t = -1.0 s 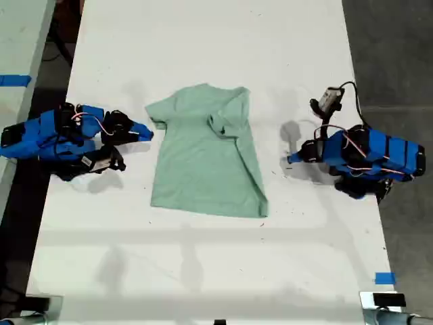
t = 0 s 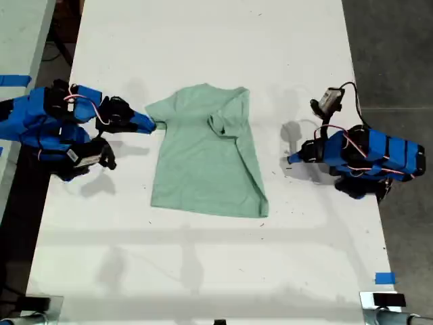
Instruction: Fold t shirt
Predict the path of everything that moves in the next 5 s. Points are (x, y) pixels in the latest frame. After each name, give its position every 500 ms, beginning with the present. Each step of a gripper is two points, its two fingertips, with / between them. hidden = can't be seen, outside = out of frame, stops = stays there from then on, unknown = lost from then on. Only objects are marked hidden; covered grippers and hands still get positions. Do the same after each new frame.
robot's left gripper: (157, 134)/(159, 133) (151, 90)/(163, 87) (144, 111)/(155, 107) (149, 117)/(160, 115) (150, 117)/(151, 117) (178, 111)/(178, 111) (201, 117)/(205, 118) (199, 128)/(209, 131) (164, 118)/(171, 115) (147, 154)/(147, 154) (153, 149)/(155, 147)

